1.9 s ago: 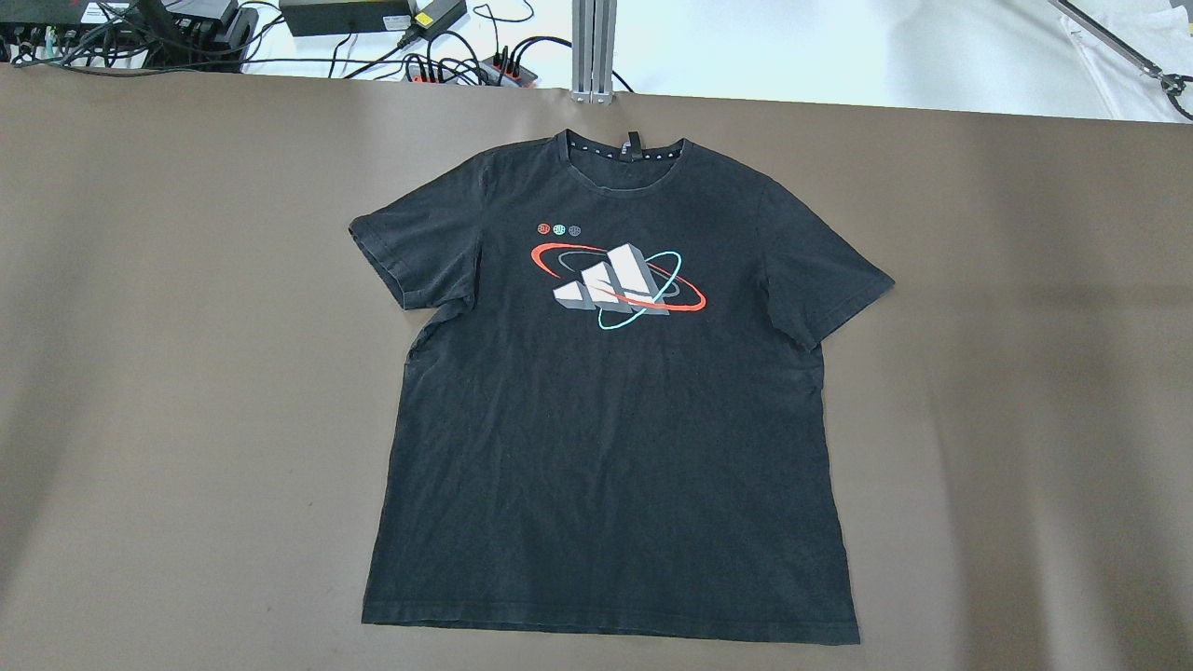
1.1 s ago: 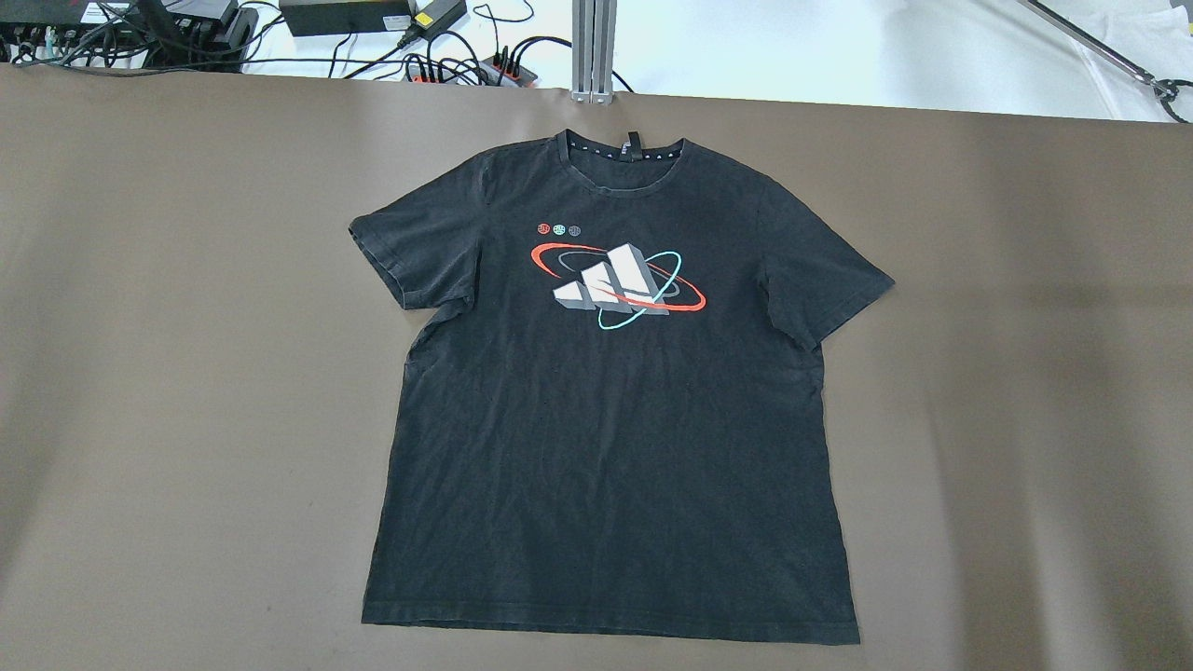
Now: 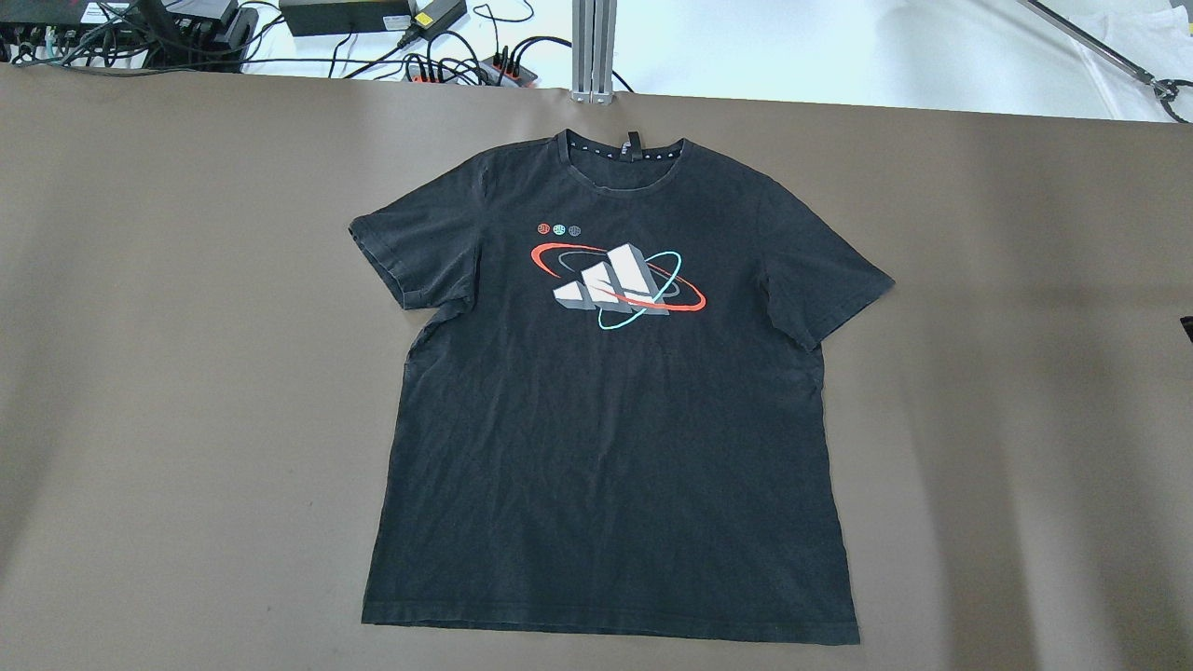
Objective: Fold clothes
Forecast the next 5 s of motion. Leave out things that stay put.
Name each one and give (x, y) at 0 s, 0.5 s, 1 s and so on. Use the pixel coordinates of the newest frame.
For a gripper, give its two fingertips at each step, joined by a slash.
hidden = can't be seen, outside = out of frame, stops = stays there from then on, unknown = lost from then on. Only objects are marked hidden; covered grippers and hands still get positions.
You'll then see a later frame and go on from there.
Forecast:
robot's left gripper: outside outside outside outside outside outside outside outside outside outside outside/(55, 214)
robot's right gripper: outside (1027, 288)/(1084, 284) (927, 279)/(981, 290) (886, 272)/(934, 282) (875, 263)/(909, 270) (888, 265)/(890, 265) (844, 239)/(844, 239) (753, 229)/(753, 229) (733, 230)/(733, 231) (722, 238)/(726, 239) (688, 256)/(737, 269)

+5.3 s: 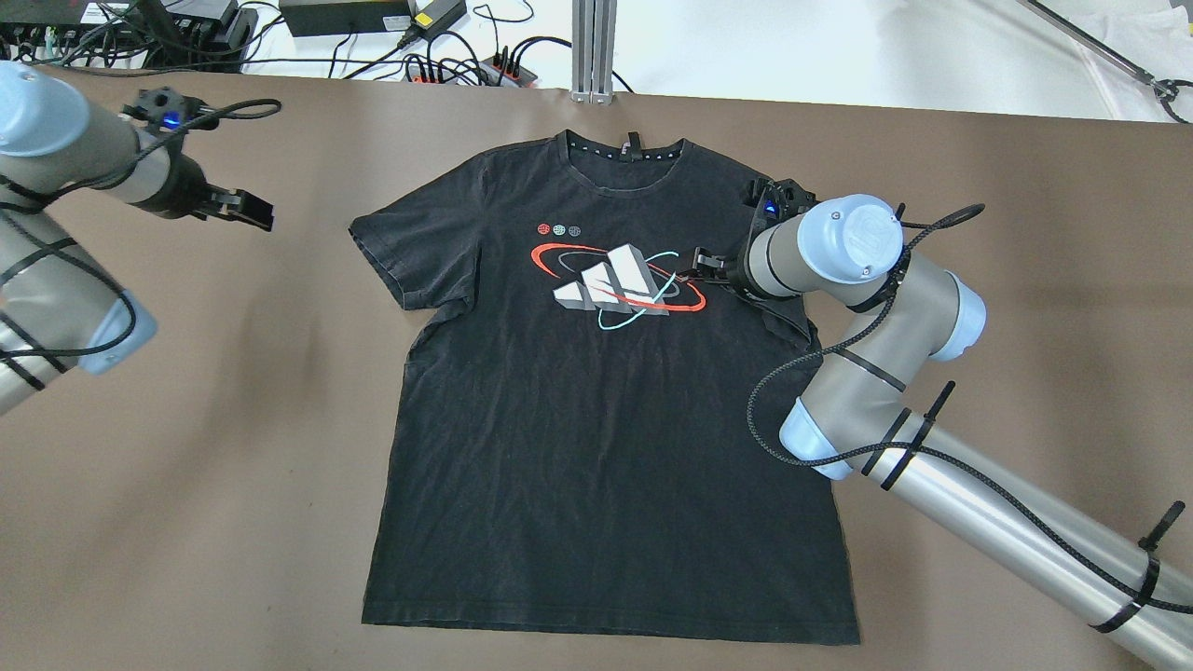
robot's left gripper: (179, 207)/(241, 218) (289, 213)/(337, 220) (329, 225)/(357, 228) (345, 226)/(358, 228) (371, 212)/(372, 212) (456, 226)/(457, 226) (517, 237)/(517, 237) (527, 234)/(528, 233) (528, 230)/(532, 229) (510, 241)/(557, 234) (458, 316)/(523, 302)
robot's right gripper: (688, 259)/(744, 274) (690, 262)/(746, 277) (697, 266)/(753, 281) (697, 267)/(754, 281) (700, 268)/(756, 283) (702, 270)/(758, 284) (703, 271)/(759, 285) (702, 270)/(758, 284) (701, 272)/(758, 286) (691, 278)/(747, 295) (674, 348)/(735, 372)

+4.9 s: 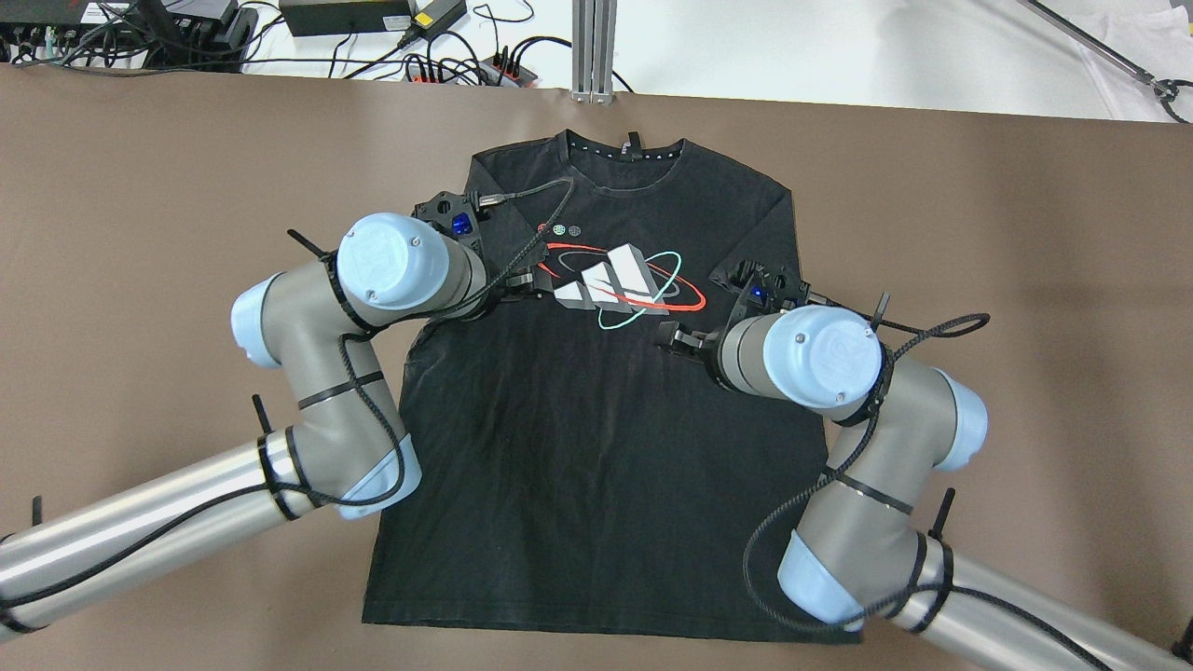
robot's left gripper: (470, 296)/(533, 282) (390, 431)/(458, 408) (388, 473)/(456, 444) (389, 474)/(457, 444) (389, 472)/(457, 443) (387, 471)/(455, 442) (385, 471)/(453, 442) (377, 516)/(445, 486) (382, 535)/(450, 506) stops
robot's right gripper: (673, 326)/(733, 350) (706, 469)/(773, 495) (798, 607)/(862, 636) (827, 637)/(879, 657) (833, 631)/(875, 644) (837, 614)/(872, 622) (844, 609)/(856, 612) (843, 609)/(844, 609) (842, 605)/(864, 610) (841, 604)/(870, 612) (852, 608)/(853, 608)

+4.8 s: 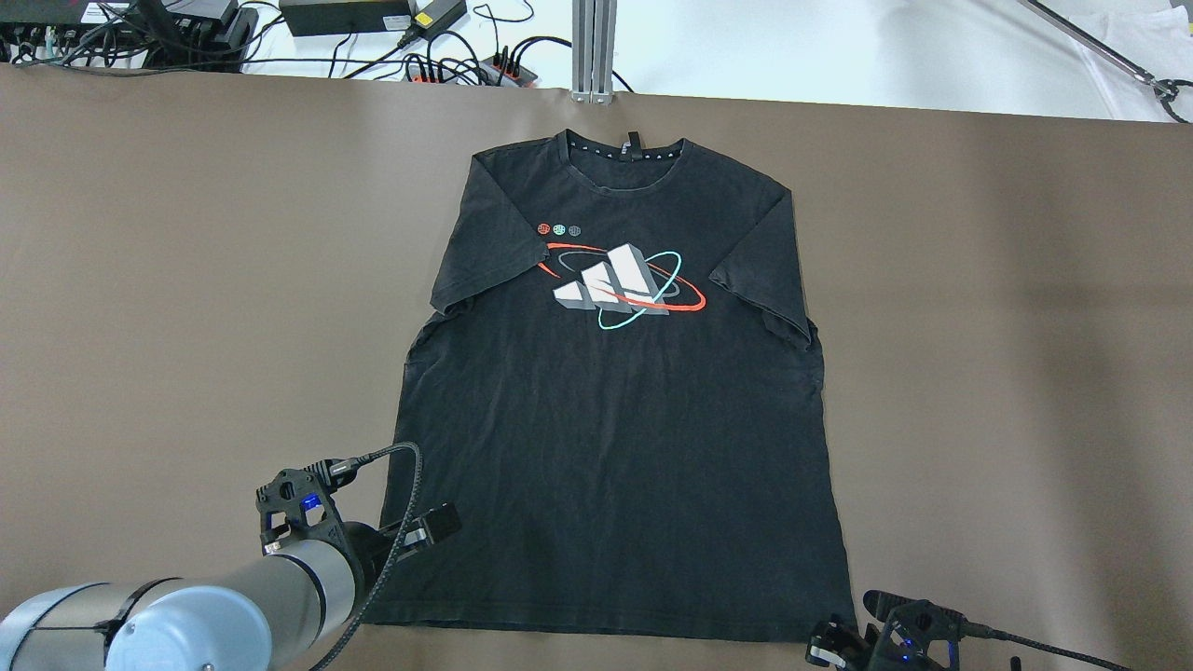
black printed T-shirt: (617, 397) (617, 397) (617, 397) (617, 397) (617, 397) (617, 397) (617, 394) (617, 387) (619, 302) (616, 284) (619, 275)
robot's left gripper: (385, 535)/(452, 505) (358, 560)/(426, 530) (335, 620)/(389, 597) (351, 622)/(382, 608) (357, 622)/(383, 611) (374, 615)/(374, 615) (373, 596)/(374, 596) (370, 447)/(371, 446) (362, 268)/(363, 268) (384, 179)/(385, 179) (421, 140)/(422, 139)
robot's right gripper: (848, 606)/(861, 609) (849, 607)/(850, 607) (846, 611)/(847, 611) (846, 611)/(847, 612) (846, 612)/(846, 612) (845, 612)/(846, 612) (826, 596)/(827, 596) (820, 458)/(821, 459) (851, 304)/(852, 305) (873, 214)/(874, 214) (861, 196)/(861, 196)

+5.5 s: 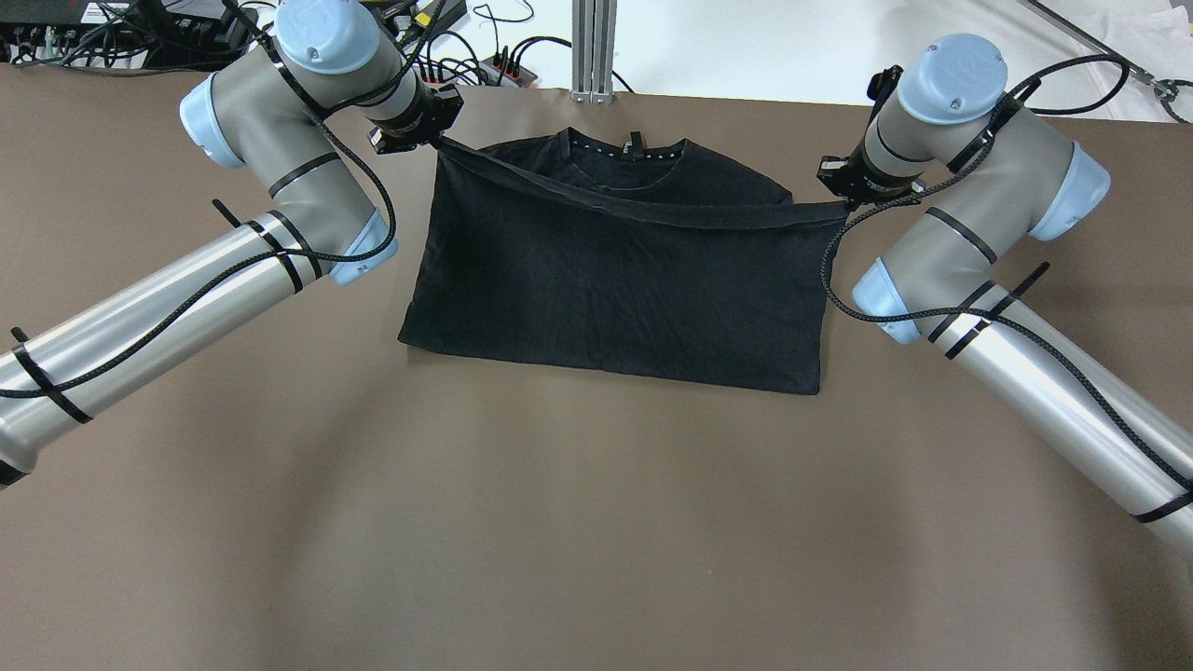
black printed T-shirt: (623, 267) (621, 264) (620, 263) (619, 265) (619, 265) (619, 265) (620, 266) (627, 271) (635, 308) (651, 483) (651, 483)
robot's left gripper: (429, 135)/(430, 135) (427, 137)/(428, 137) (421, 140)/(434, 131) (403, 148)/(451, 118) (405, 151)/(456, 119) (411, 151)/(461, 118) (412, 151)/(463, 119) (424, 155)/(474, 121) (431, 155)/(480, 121) (436, 154)/(485, 117) (450, 200)/(497, 159)
robot's right gripper: (851, 183)/(852, 183) (840, 177)/(842, 178) (828, 171)/(843, 177) (814, 191)/(845, 205) (792, 307)/(836, 327) (793, 339)/(833, 358) (799, 349)/(818, 359) (813, 382)/(814, 382) (750, 530)/(750, 530) outside (680, 667)/outside

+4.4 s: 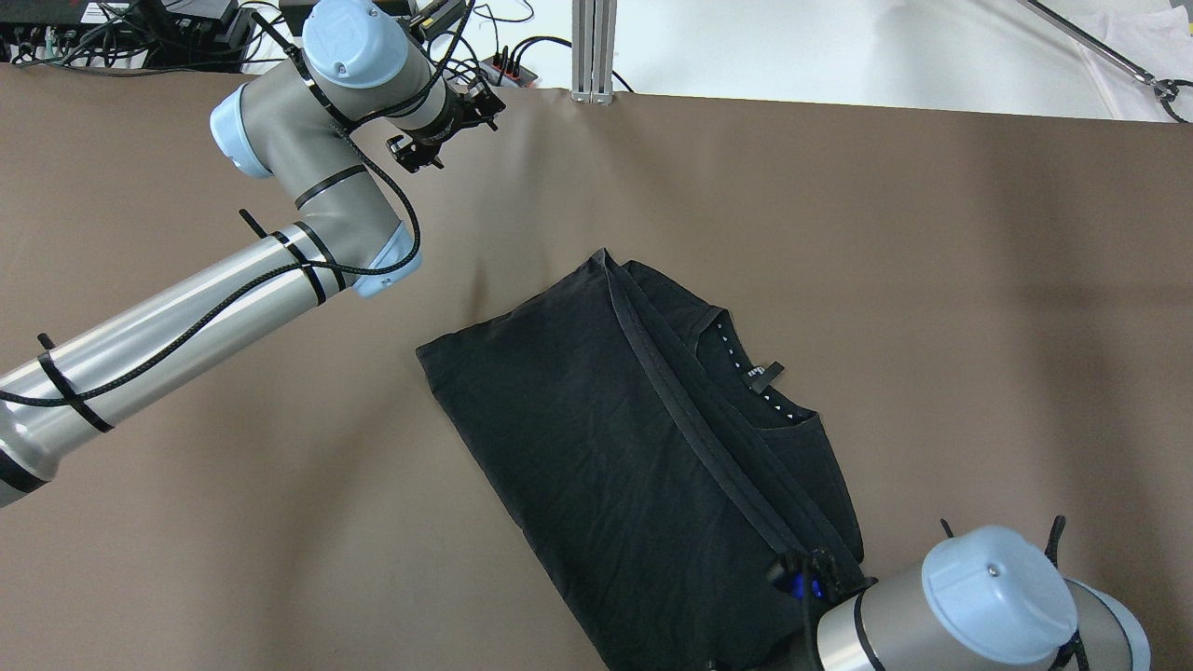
black printed T-shirt: (651, 483) (651, 483) (651, 483) (651, 483) (651, 483) (651, 483) (645, 473) (622, 435) (598, 397) (583, 369) (582, 363)
robot's left gripper: (435, 154)/(484, 118) (448, 185)/(496, 146) (448, 311)/(495, 272) (425, 372)/(473, 334) (415, 374)/(460, 340) (410, 365)/(449, 337) (422, 341)/(425, 339) (423, 218)/(424, 217) (506, 124)/(508, 123) (502, 117)/(514, 109) (467, 140)/(515, 108)
robot's right gripper: outside outside (686, 578)/(751, 610) (688, 567)/(752, 599) (688, 569)/(752, 601) (686, 574)/(750, 605) (685, 575)/(750, 606) (685, 569)/(749, 601) (684, 544)/(747, 576) (671, 507)/(733, 539) (636, 502)/(698, 515)

